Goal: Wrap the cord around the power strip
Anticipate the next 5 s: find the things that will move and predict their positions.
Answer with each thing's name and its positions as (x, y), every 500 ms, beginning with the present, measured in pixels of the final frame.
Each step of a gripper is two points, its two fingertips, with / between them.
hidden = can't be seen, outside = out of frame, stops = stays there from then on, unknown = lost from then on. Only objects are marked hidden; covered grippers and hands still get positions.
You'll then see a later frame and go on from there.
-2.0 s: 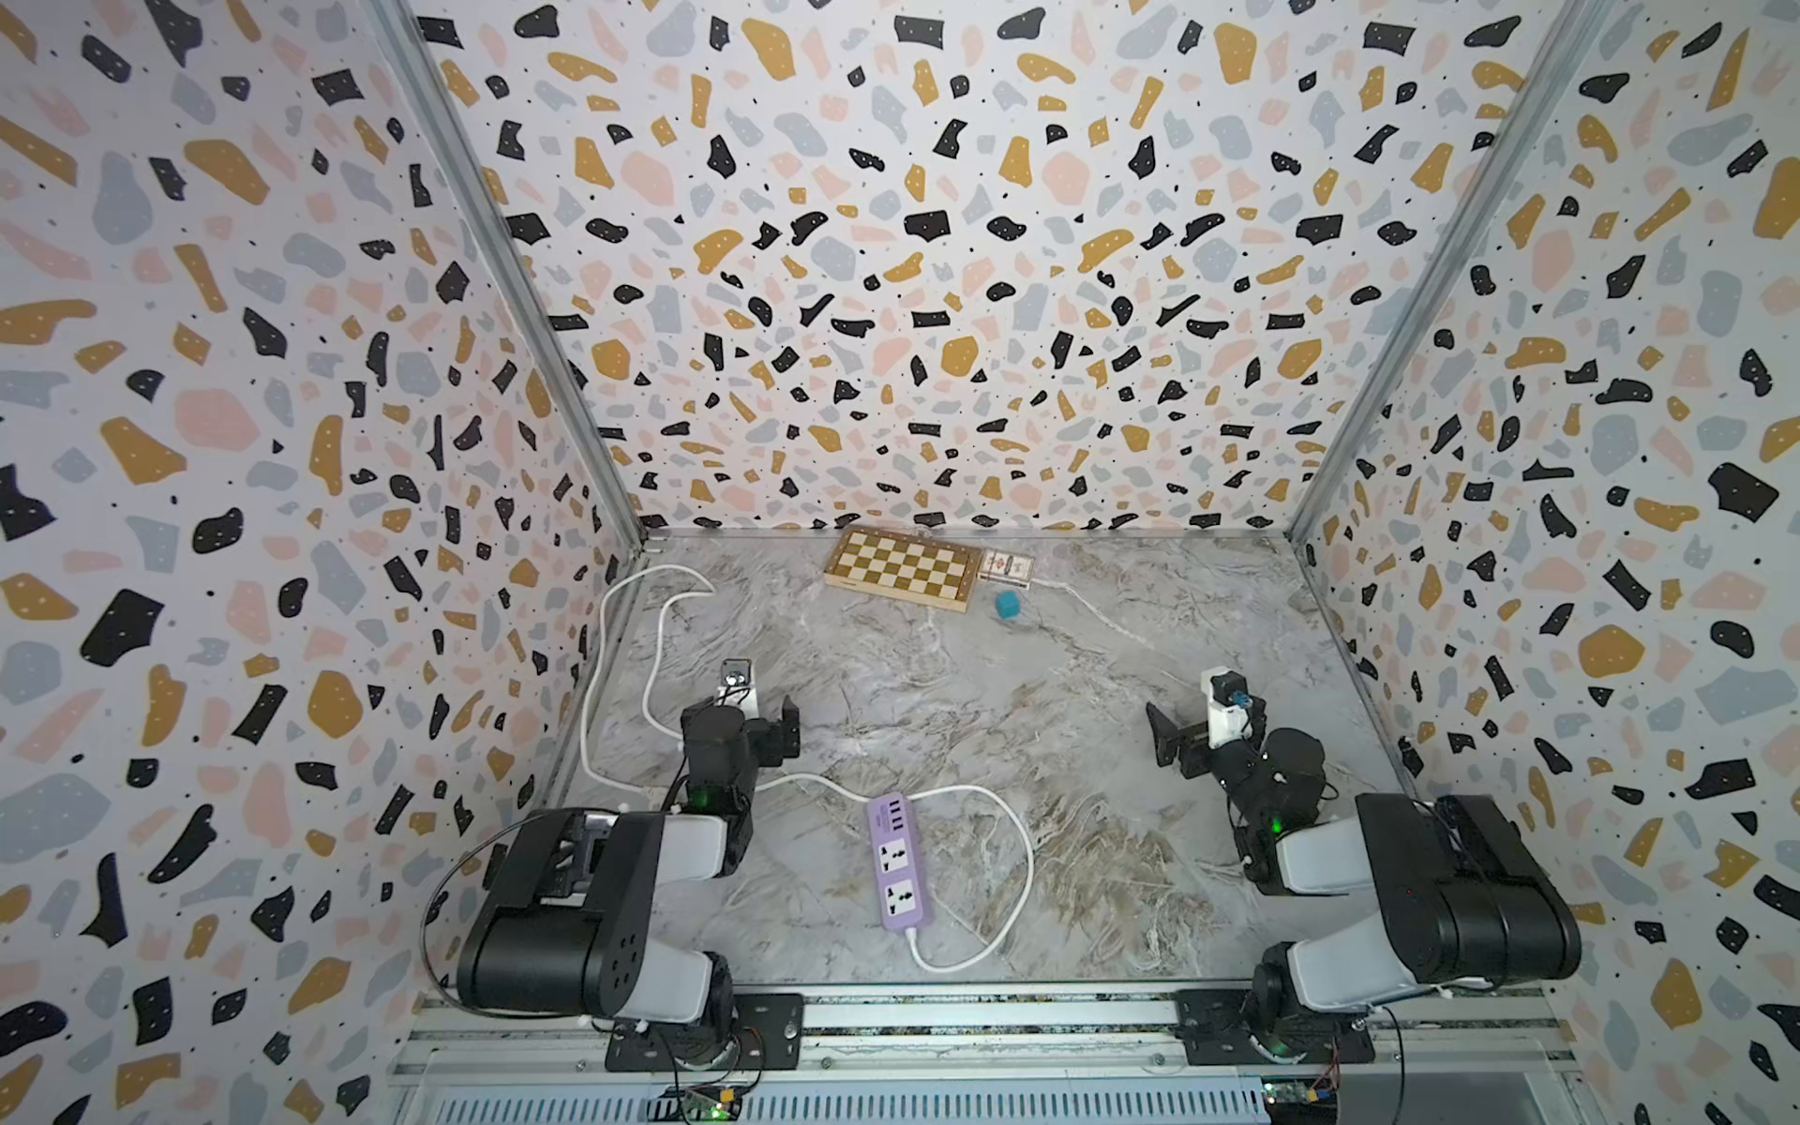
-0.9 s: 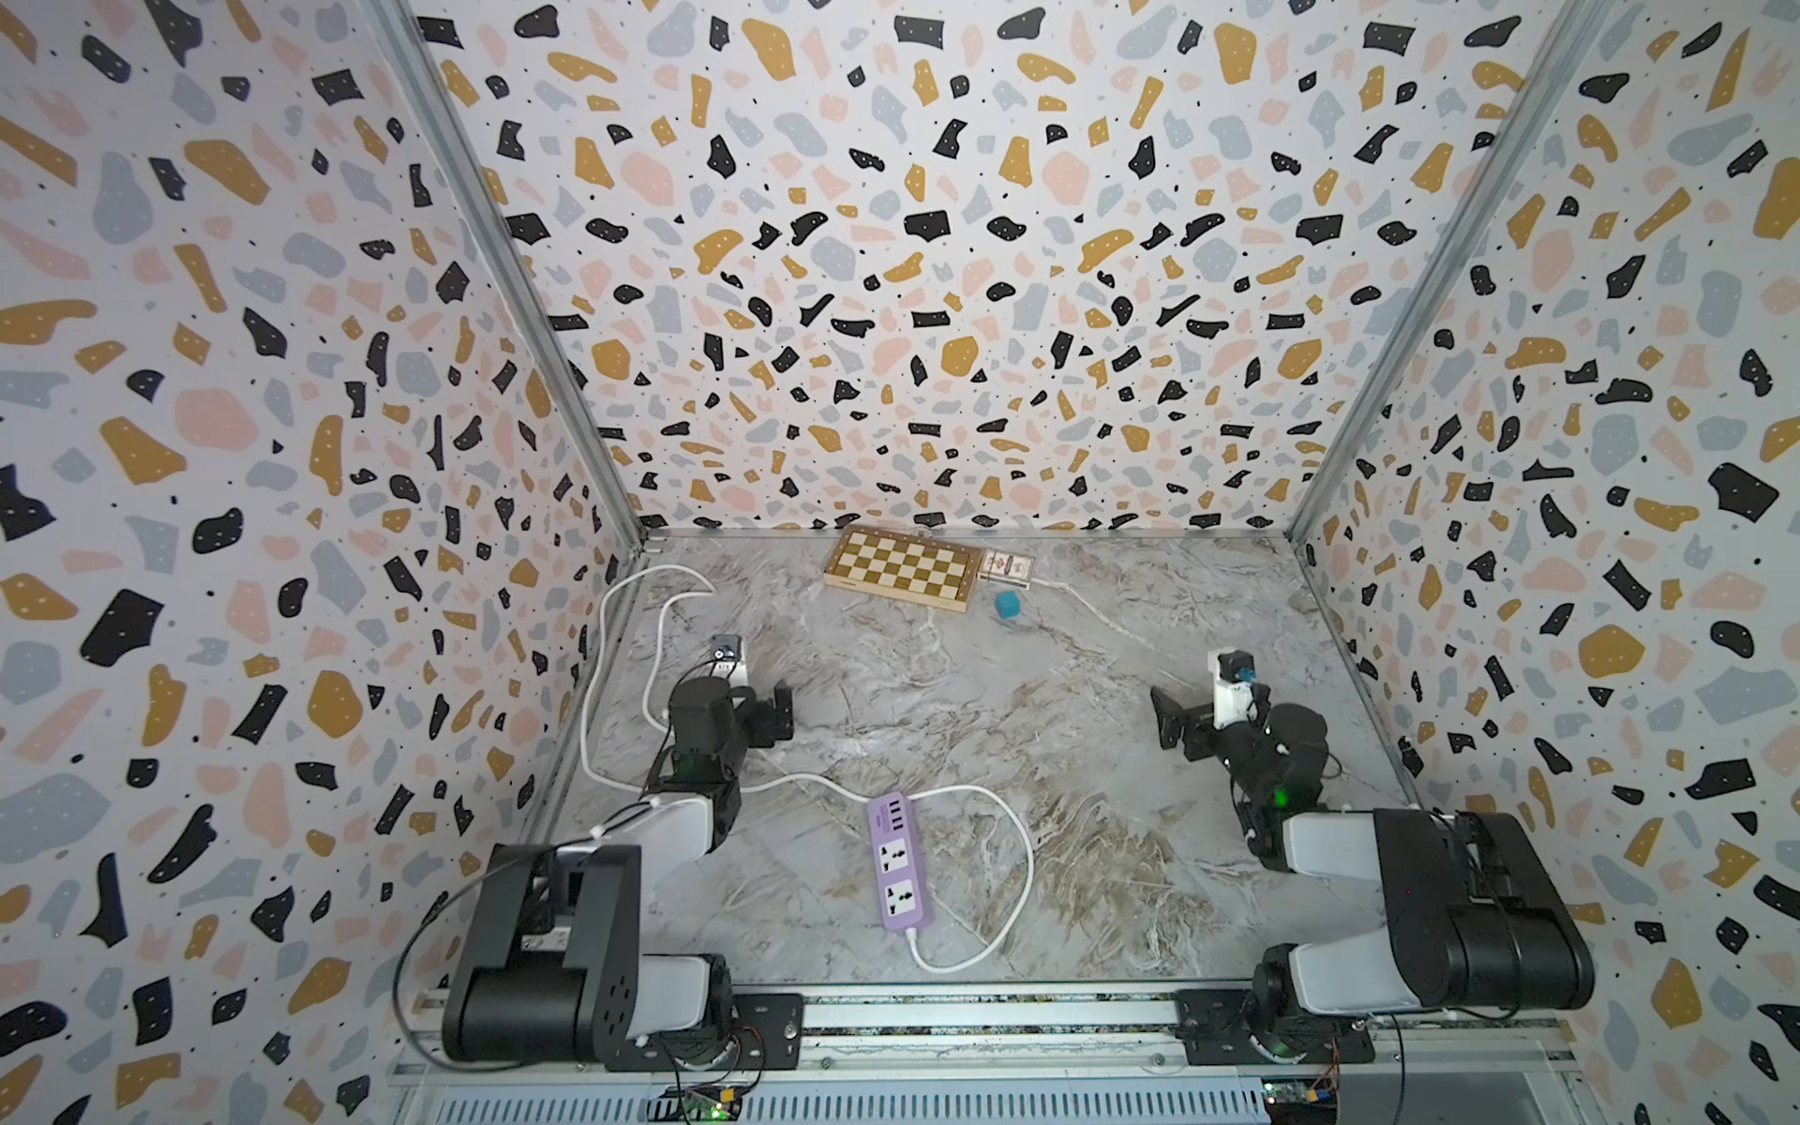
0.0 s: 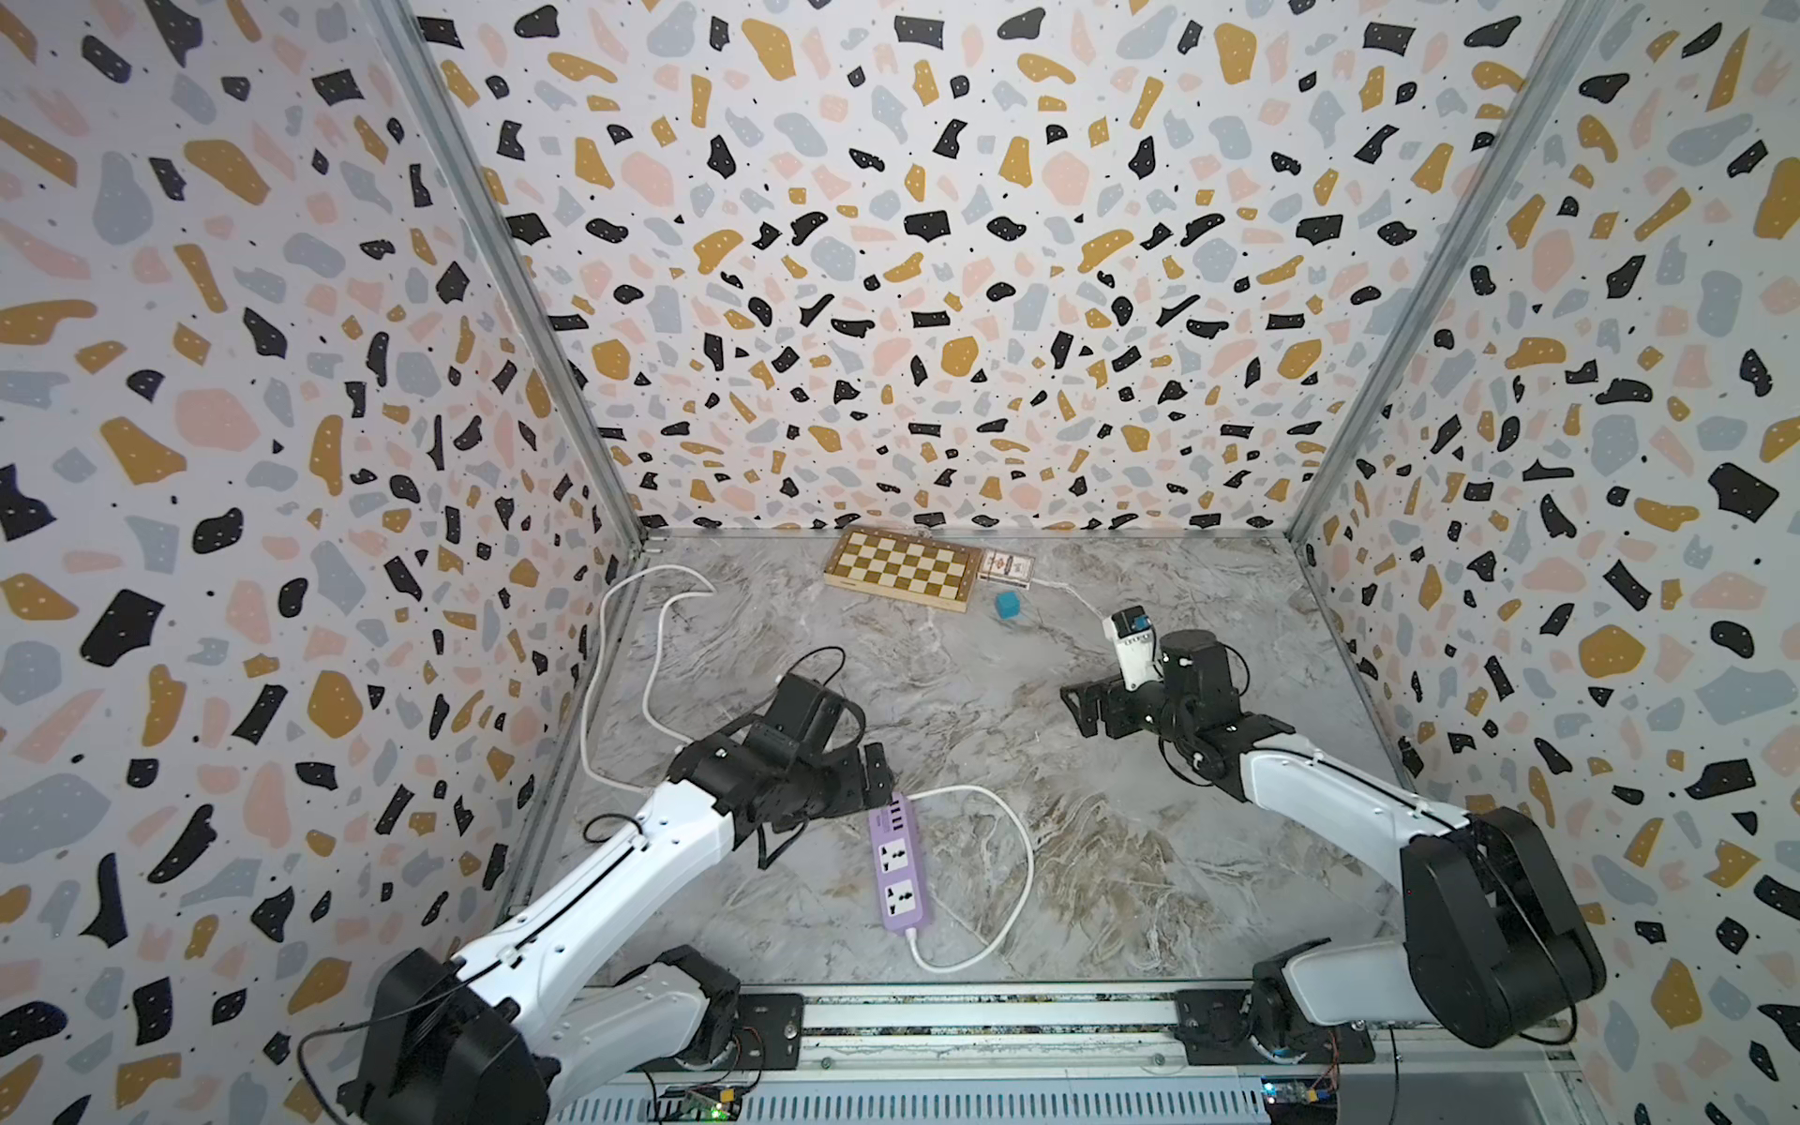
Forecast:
purple power strip: (897, 863) (897, 863) (903, 859) (926, 821) (939, 760) (929, 793) (933, 803) (944, 800) (949, 795) stops
robot's left gripper: (816, 797)/(888, 779) (843, 865)/(913, 844) (872, 867)/(927, 855) (915, 812)/(948, 814) (937, 726)/(961, 750) (929, 771)/(939, 802) (941, 790)/(944, 825) (955, 775)/(956, 812) (959, 765)/(959, 803) (958, 765)/(958, 803) (948, 743)/(956, 825)
robot's right gripper: (1062, 693)/(1119, 675) (1061, 730)/(1118, 709) (1061, 733)/(1117, 712) (1068, 731)/(1125, 711) (1086, 712)/(1145, 686) (1079, 775)/(1119, 718) (1034, 840)/(1040, 763) (1011, 830)/(1009, 755) (990, 801)/(985, 743) stops

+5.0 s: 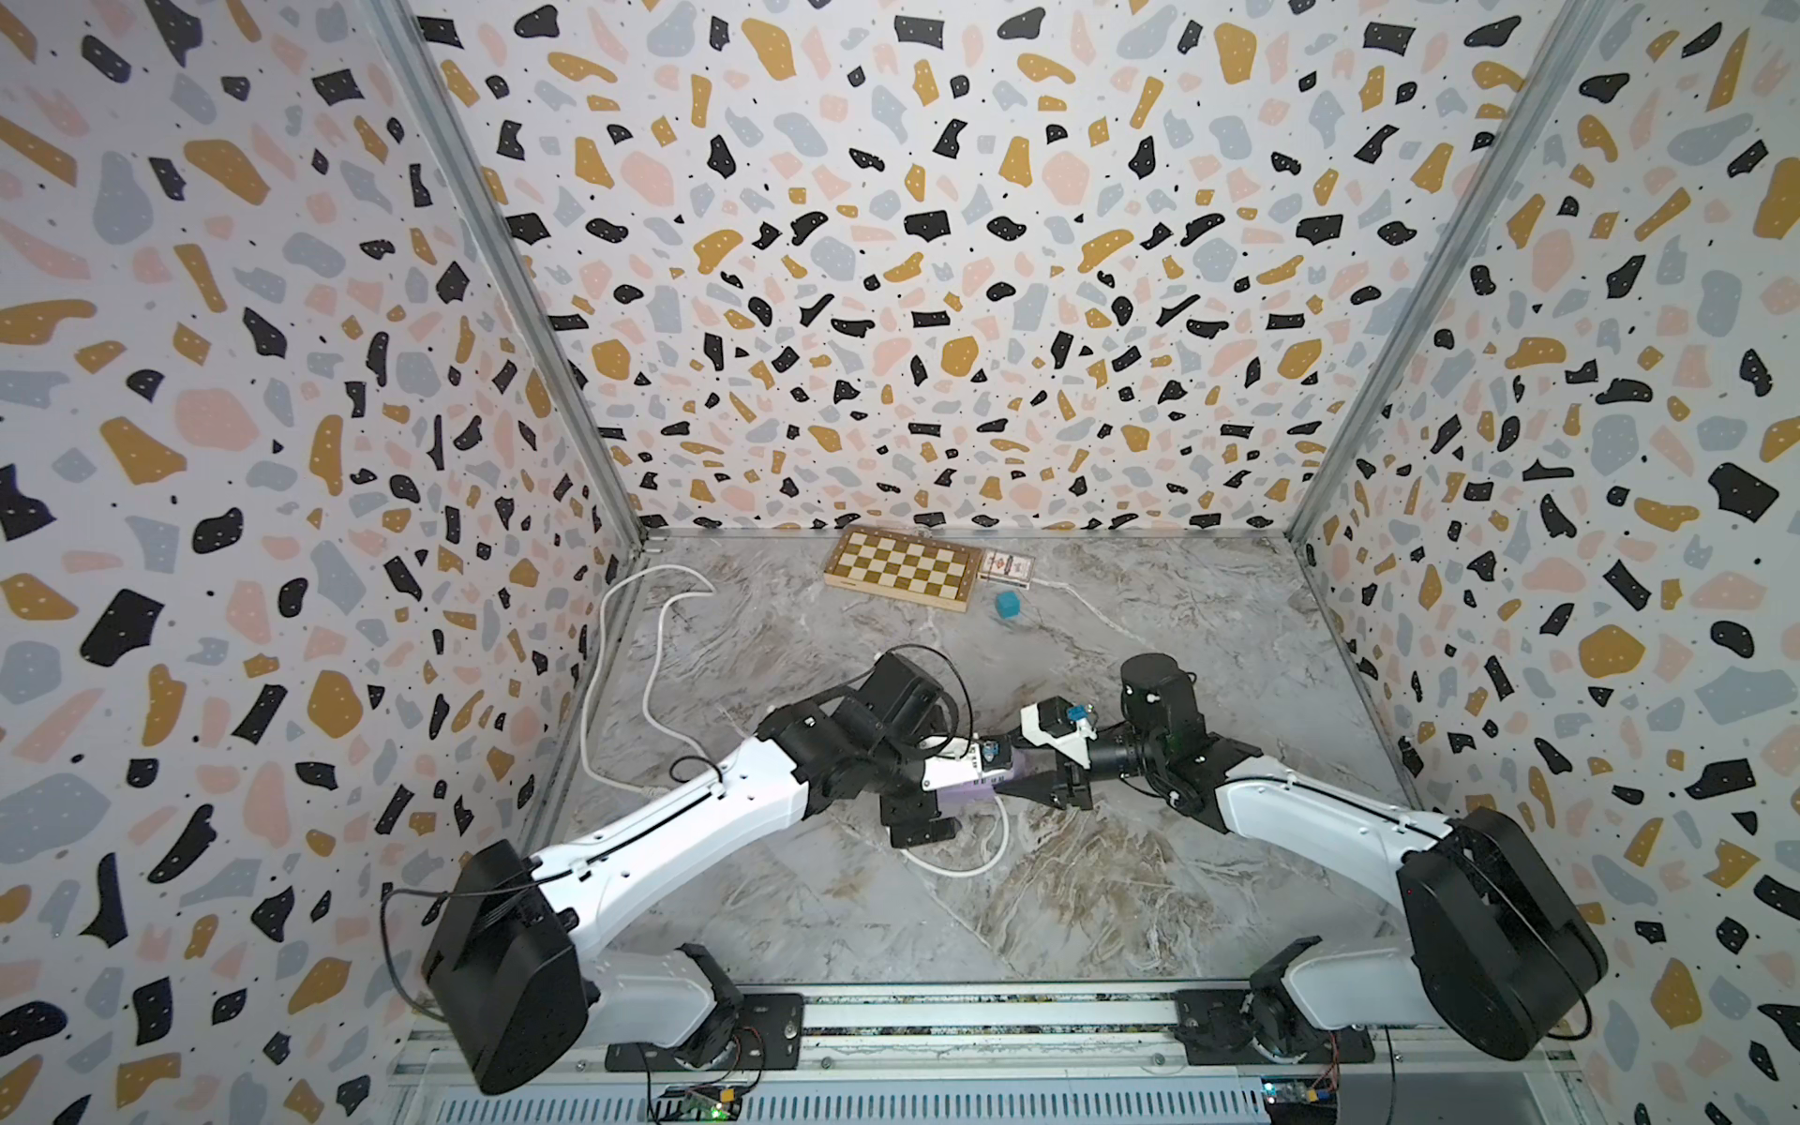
purple power strip: (959, 793) (965, 793) (974, 797) (979, 778) (980, 786) (987, 779) (985, 777) (987, 776) stops
robot's left gripper: (948, 743)/(956, 825) (927, 750)/(945, 824) (950, 795)/(953, 831) (951, 769)/(953, 807) (946, 775)/(946, 813) (949, 768)/(949, 806) (945, 749)/(948, 807) (929, 747)/(937, 810) (942, 763)/(944, 800) (949, 752)/(949, 791) (956, 750)/(955, 789)

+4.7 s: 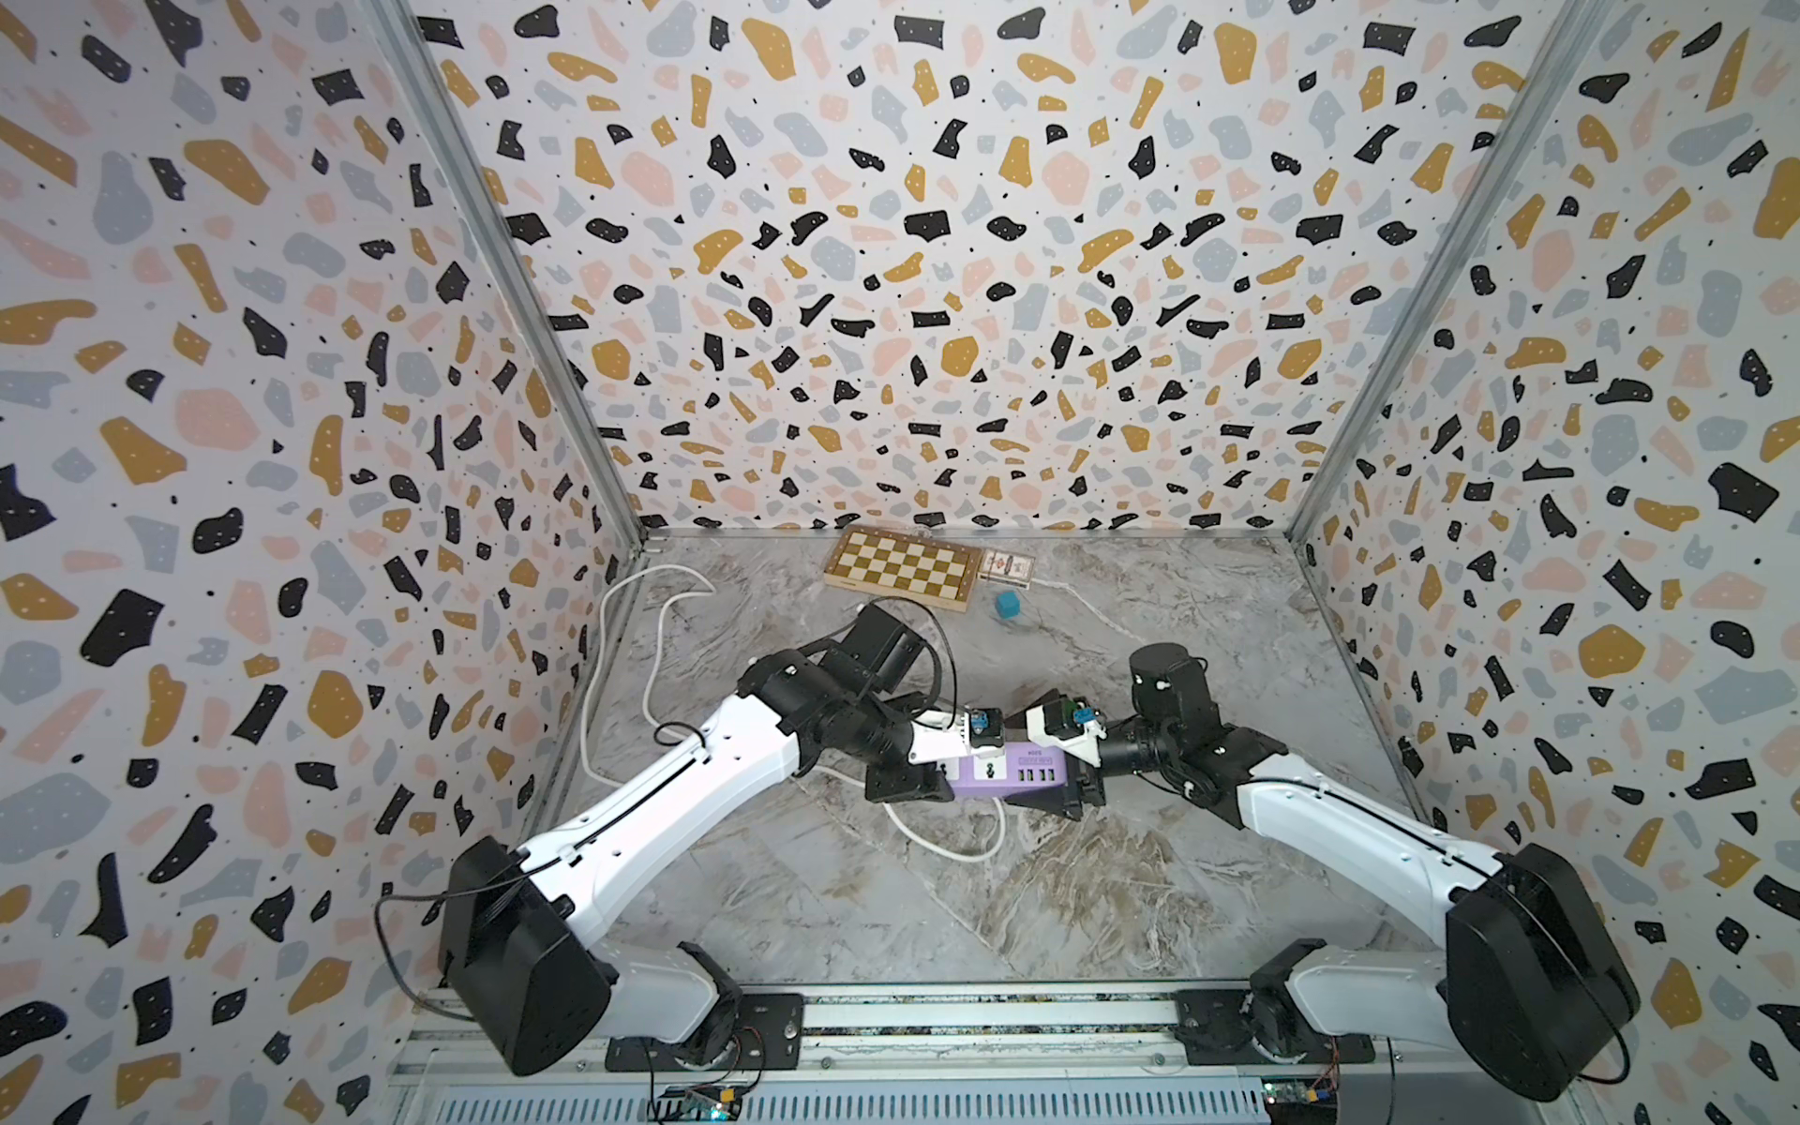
purple power strip: (998, 768) (996, 765) (993, 762) (1007, 708) (1040, 648) (1052, 605) (1064, 591) (1090, 591) (1098, 591) (1093, 574) (1093, 547)
white power cord: (737, 745) (737, 745) (737, 745) (739, 735) (743, 720) (746, 707) (749, 702) (753, 700) stops
robot's left gripper: (949, 755)/(948, 794) (955, 748)/(954, 787) (949, 745)/(950, 783) (895, 630)/(938, 704) (897, 685)/(945, 738) (954, 668)/(998, 715) (984, 626)/(1019, 662) (985, 655)/(986, 656) (992, 673)/(992, 675) (977, 683)/(989, 709) (947, 661)/(984, 703)
robot's right gripper: (1006, 801)/(1002, 729) (1000, 800)/(996, 732) (993, 791)/(990, 750) (1017, 739)/(1023, 703) (1040, 672)/(1051, 637) (1044, 642)/(1058, 608) (1051, 626)/(1067, 594) (1088, 618)/(1109, 593) (1087, 626)/(1109, 599) (1075, 619)/(1096, 587) (1080, 588)/(1101, 555)

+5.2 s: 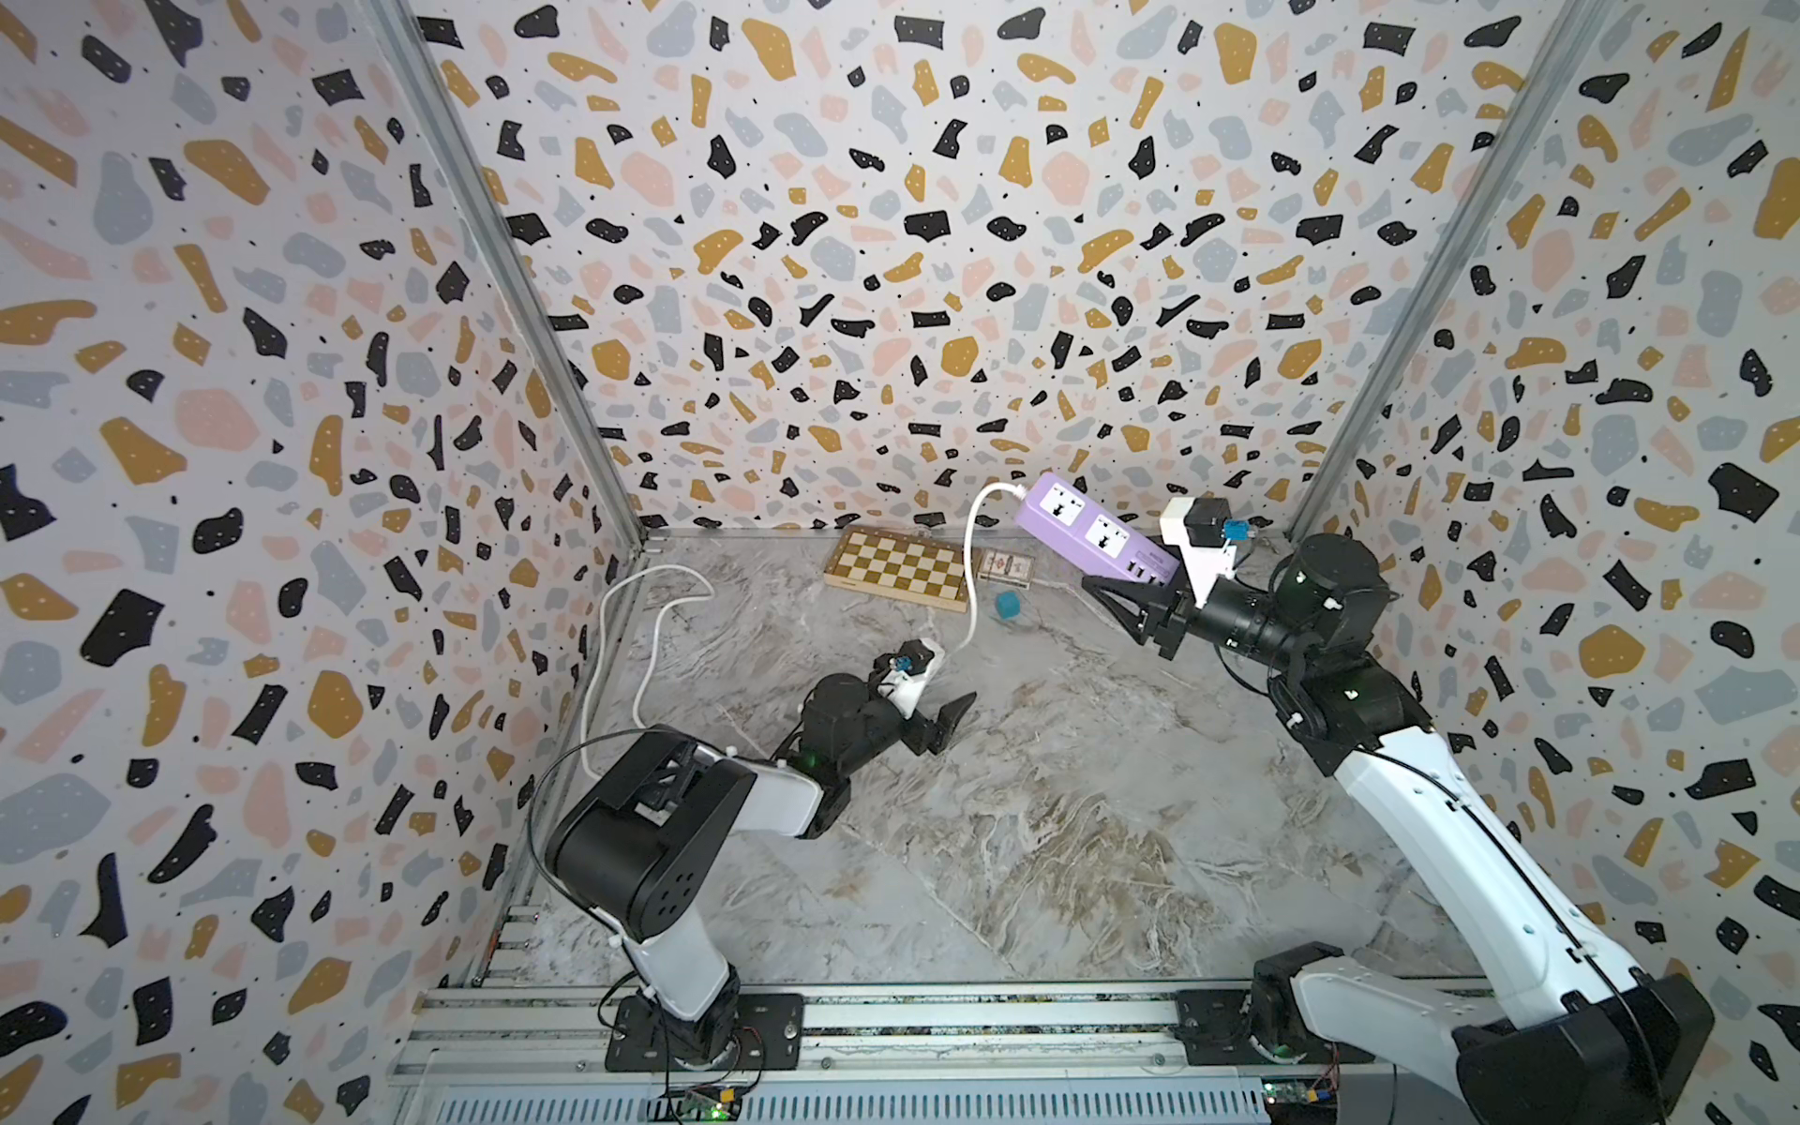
purple power strip: (1097, 537) (1130, 511) (1096, 578) (1099, 625) (1159, 554) (1156, 539) (1161, 519) (1217, 478) (1135, 572) (1082, 669) (1079, 676)
white power cord: (757, 686) (768, 679) (768, 664) (784, 661) (805, 674) (799, 678) (798, 675) (820, 664) (832, 675) stops
robot's left gripper: (930, 657)/(972, 696) (943, 674)/(950, 681) (986, 639)/(987, 642) (974, 663)/(974, 667) (951, 722)/(951, 725) (958, 701)/(973, 735) (935, 683)/(966, 731) (947, 721)/(952, 727) (991, 701)/(992, 705) (956, 615)/(957, 619) (950, 631)/(951, 634)
robot's right gripper: (1083, 579)/(1105, 545) (1120, 553)/(1145, 522) (1102, 605)/(1126, 574) (1074, 681)/(1092, 650) (1146, 586)/(1173, 561) (1133, 590)/(1156, 555) (1146, 562)/(1172, 523) (1196, 519)/(1229, 489) (1131, 594)/(1157, 567) (1080, 711)/(1089, 672) (1066, 724)/(1069, 678)

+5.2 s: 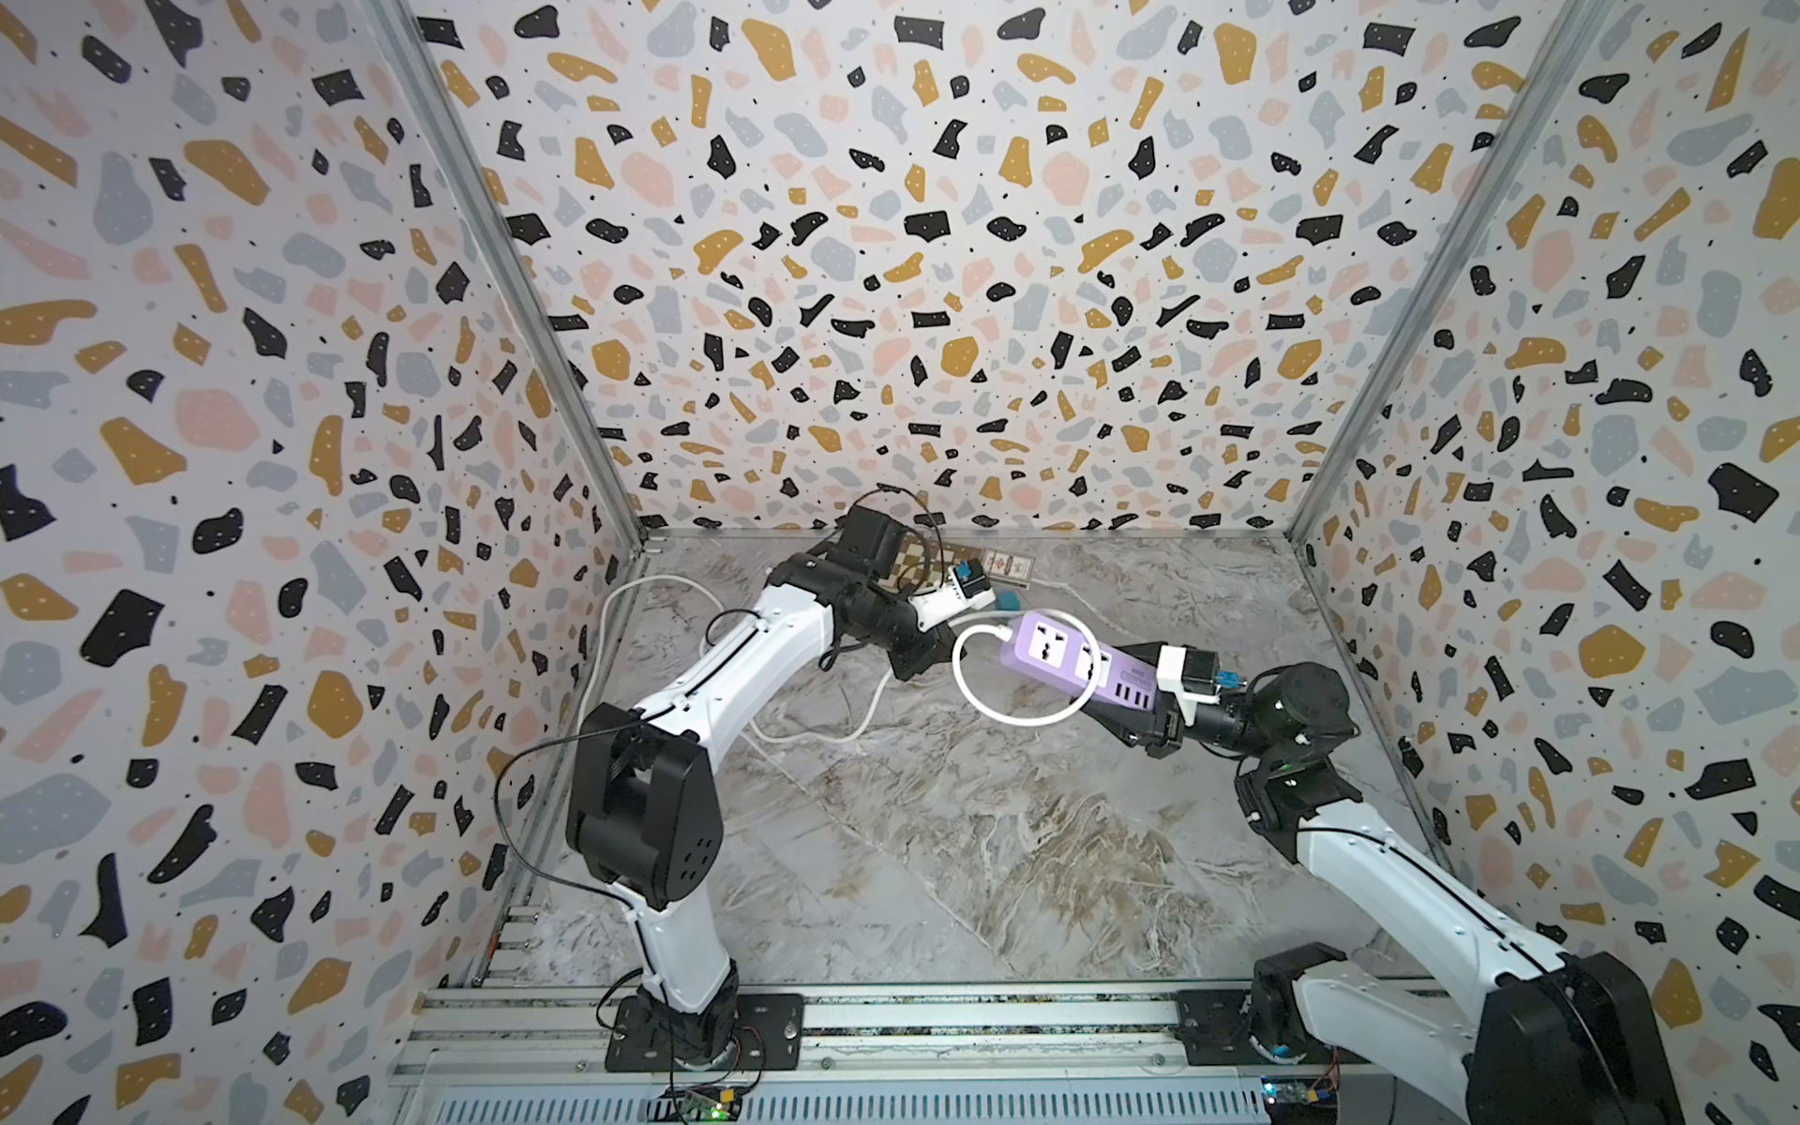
purple power strip: (1083, 667) (1128, 577) (1083, 641) (1030, 733) (1041, 712) (1073, 646) (1100, 603) (1108, 616) (1023, 731) (1018, 773) (1033, 744)
white power cord: (835, 681) (838, 672) (836, 682) (830, 687) (830, 695) (834, 683) (843, 672) (869, 667) (851, 698) stops
robot's left gripper: (960, 652)/(962, 655) (972, 701)/(973, 704) (996, 665)/(996, 669) (981, 643)/(980, 647) (984, 689)/(986, 716) (975, 723)/(979, 749) (977, 737)/(978, 741) (1001, 697)/(1002, 701) (963, 653)/(962, 670) (974, 687)/(975, 719) (966, 693)/(972, 724)
robot's right gripper: (1072, 696)/(1083, 651) (1112, 605)/(1145, 583) (1066, 660)/(1091, 630) (1027, 786)/(1021, 739) (1033, 750)/(1031, 698) (1062, 677)/(1075, 633) (1087, 631)/(1111, 598) (1097, 651)/(1127, 630) (1032, 775)/(1033, 733) (1026, 804)/(1018, 756) (1035, 776)/(1031, 726)

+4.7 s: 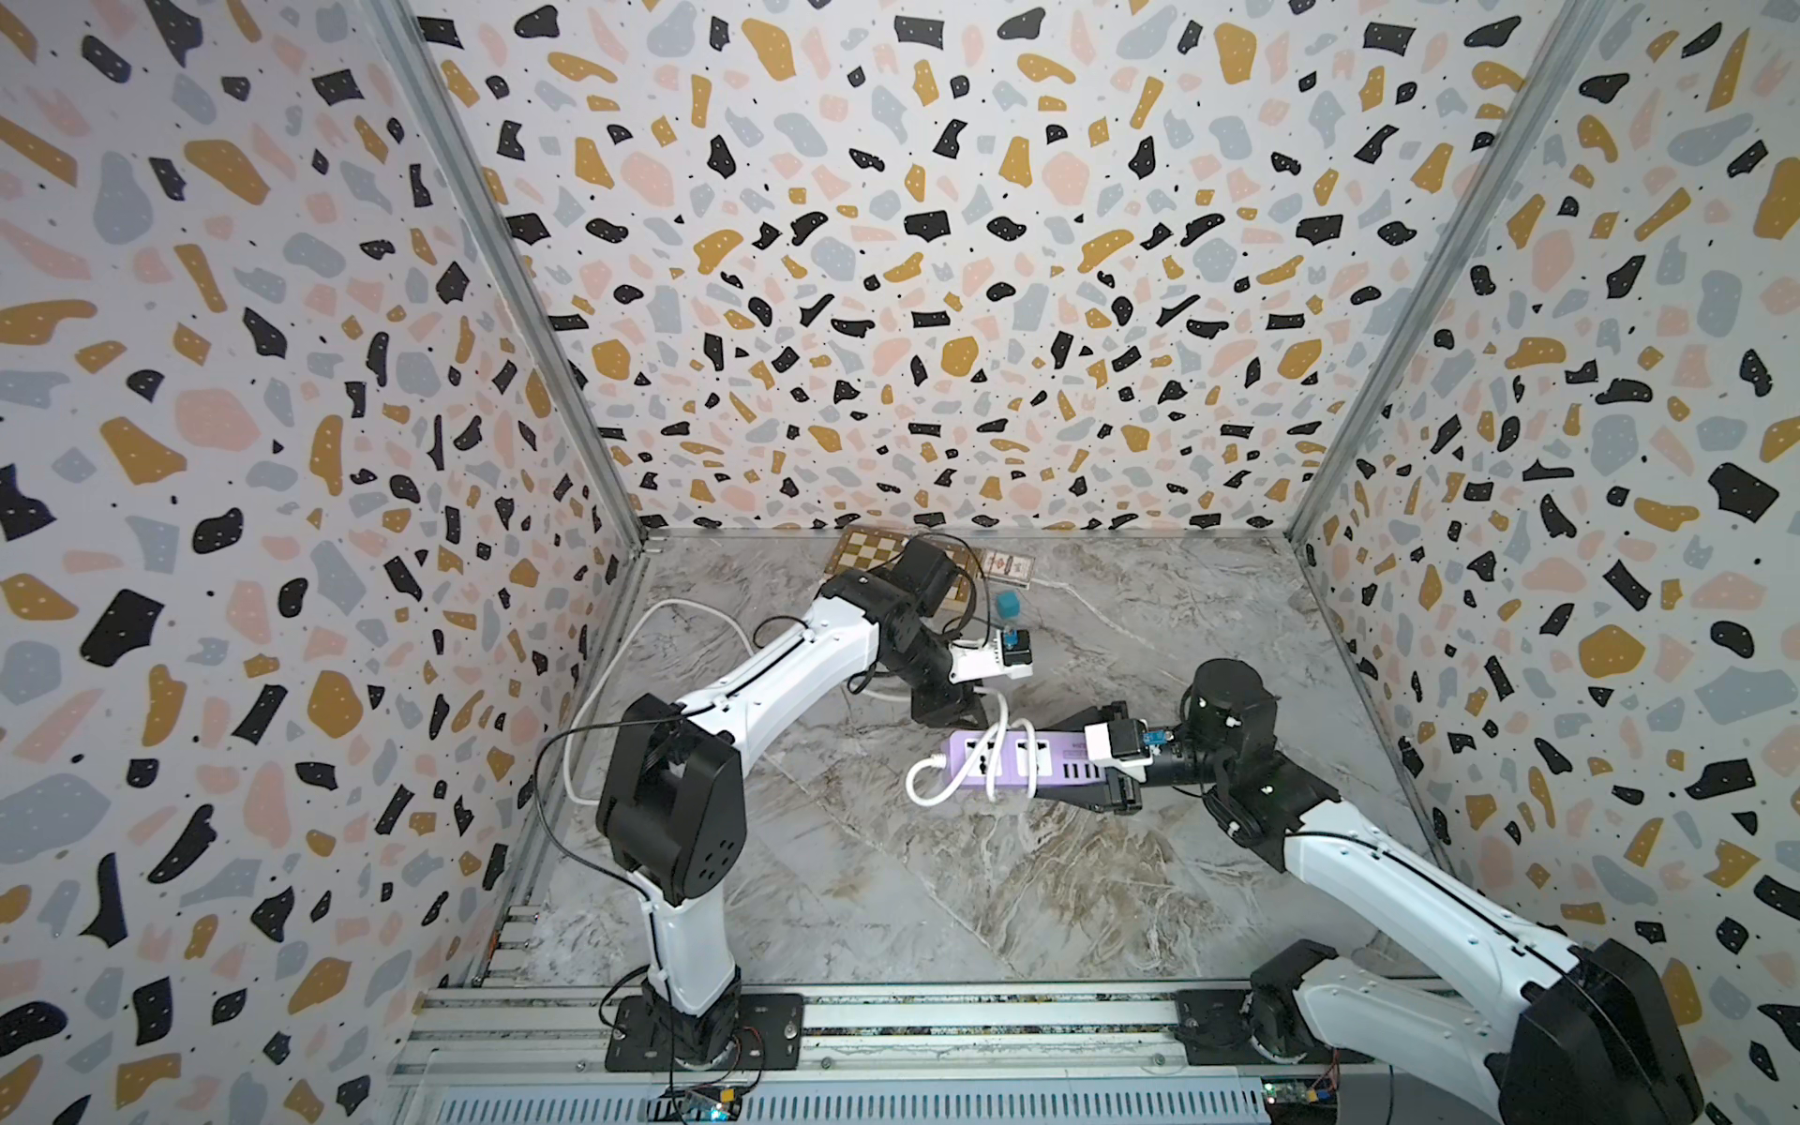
purple power strip: (1027, 759) (1038, 734) (1069, 655) (1108, 607) (1041, 689) (1015, 785) (1029, 765) (1048, 731) (1071, 677) (1109, 619) (1104, 618)
white power cord: (849, 714) (858, 709) (883, 689) (922, 672) (906, 686) (906, 731) (916, 725) (930, 713) (947, 684) (974, 652) (985, 653)
robot's left gripper: (981, 696)/(983, 726) (966, 698)/(972, 729) (972, 707)/(973, 709) (1004, 724)/(1004, 727) (984, 683)/(983, 687) (978, 696)/(975, 717) (975, 687)/(978, 725) (980, 693)/(986, 729) (980, 717)/(982, 726) (993, 731)/(994, 733) (1004, 705)/(1004, 708)
robot's right gripper: (1028, 793)/(1023, 743) (1039, 767)/(1036, 717) (1064, 688)/(1077, 644) (1095, 637)/(1123, 618) (1044, 722)/(1059, 690) (1027, 813)/(1019, 768) (1040, 798)/(1032, 751) (1047, 767)/(1043, 718) (1059, 711)/(1067, 664) (1099, 633)/(1125, 608) (1111, 635)/(1144, 619)

